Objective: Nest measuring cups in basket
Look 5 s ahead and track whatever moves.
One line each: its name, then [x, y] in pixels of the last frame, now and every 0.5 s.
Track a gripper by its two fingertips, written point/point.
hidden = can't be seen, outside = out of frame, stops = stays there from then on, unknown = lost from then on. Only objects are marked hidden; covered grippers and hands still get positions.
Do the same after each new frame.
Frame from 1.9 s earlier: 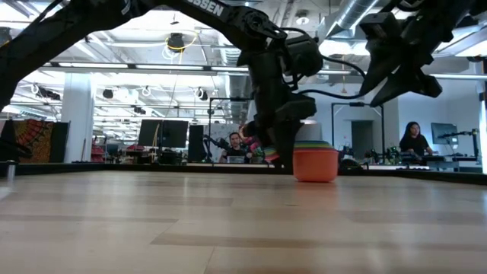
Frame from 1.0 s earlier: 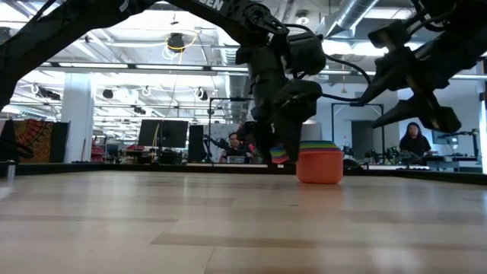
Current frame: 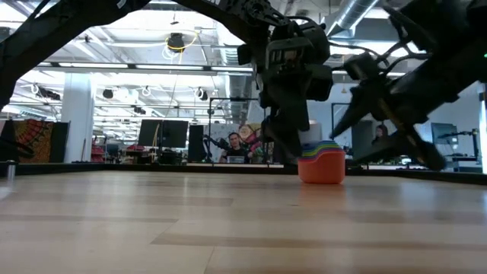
nested colorful measuring cups: [321, 162] [320, 162] [320, 162] [320, 162] [320, 161] [318, 159] [307, 147] [275, 118] [233, 76] [197, 45] [93, 23]
robot's left gripper: [300, 153]/[307, 130] [287, 147]/[292, 130] [294, 149]/[296, 133] [290, 149]/[290, 132] [294, 146]/[292, 128] [288, 149]/[286, 132] [255, 150]/[254, 136] [226, 74]/[226, 61] [171, 14]/outside outside outside
robot's right gripper: [328, 142]/[349, 168] [300, 148]/[317, 176] [295, 145]/[310, 172] [297, 150]/[310, 172] [296, 150]/[307, 168] [295, 149]/[303, 162] [291, 139]/[297, 151] [272, 102]/[275, 117] [218, 44]/[220, 61] outside/[205, 20] outside

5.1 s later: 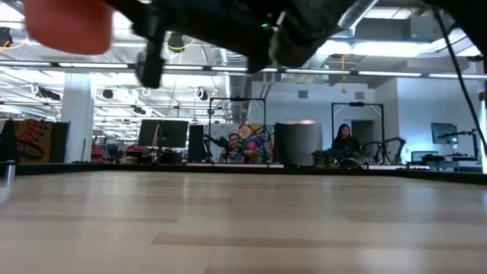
nested colorful measuring cups: [68, 18] [8, 27] hidden hidden hidden [2, 32] hidden hidden hidden hidden hidden
robot's left gripper: outside outside outside [92, 2]/outside outside outside [92, 3]/outside [23, 20]/outside stops

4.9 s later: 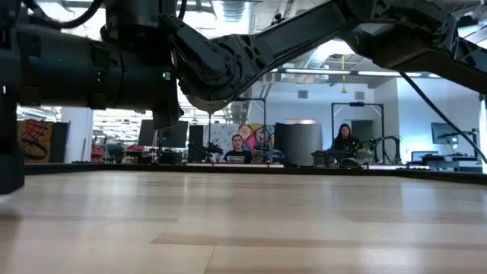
robot's left gripper: [22, 17]/outside [22, 17]/outside [26, 18]/outside [25, 18]/outside [30, 19]/[31, 0] [22, 18]/outside [28, 17]/outside stops

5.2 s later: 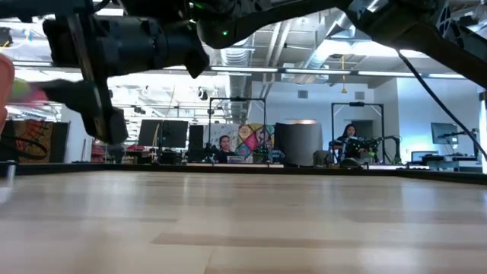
robot's left gripper: [34, 19]/outside [36, 19]/[35, 0] [52, 20]/[49, 3] [98, 12]/outside [107, 5]/[105, 0] [118, 14]/[118, 14] [143, 35]/[143, 35] [159, 57]/[159, 57] [159, 74]/[159, 74] [164, 80]/[164, 80] [144, 58]/[144, 58]
robot's right gripper: outside outside/[22, 119] [39, 26]/[64, 73] outside outside outside/[196, 1] [277, 3]/[277, 11] [323, 23]/[322, 28] [343, 49]/[342, 50] [350, 36]/[350, 37] [375, 35]/[375, 35]

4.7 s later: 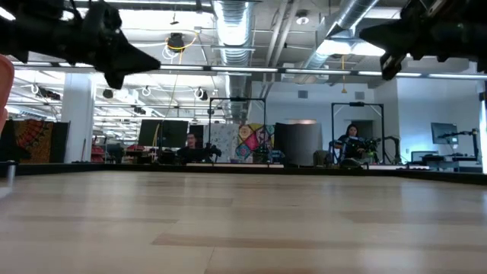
robot's left gripper: [163, 67]/[163, 67] [137, 59]/[137, 59] [137, 79]/[137, 79] [134, 82]/[134, 82] [134, 77]/[134, 77] [129, 69]/[129, 69] [121, 67]/[121, 67] [120, 74]/[120, 74] stops
robot's right gripper: [358, 34]/[358, 34] [380, 35]/[380, 36] [382, 48]/[382, 48] [391, 63]/[390, 64] [398, 61]/[395, 63] [402, 59]/[400, 61] [383, 72]/[381, 76] stops

